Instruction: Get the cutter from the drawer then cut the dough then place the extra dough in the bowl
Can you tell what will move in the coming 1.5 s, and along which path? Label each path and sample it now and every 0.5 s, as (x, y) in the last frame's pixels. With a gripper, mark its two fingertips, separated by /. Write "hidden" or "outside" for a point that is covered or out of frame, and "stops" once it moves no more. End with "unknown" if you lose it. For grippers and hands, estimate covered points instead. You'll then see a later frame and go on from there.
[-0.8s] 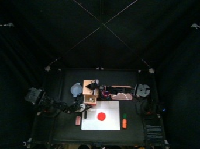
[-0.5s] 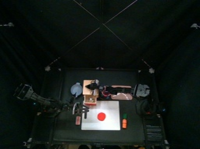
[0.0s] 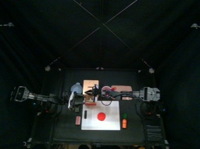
right gripper: (84, 93)/(84, 92) (88, 100)/(89, 99) (90, 100)/(90, 99) (90, 101)/(90, 98)

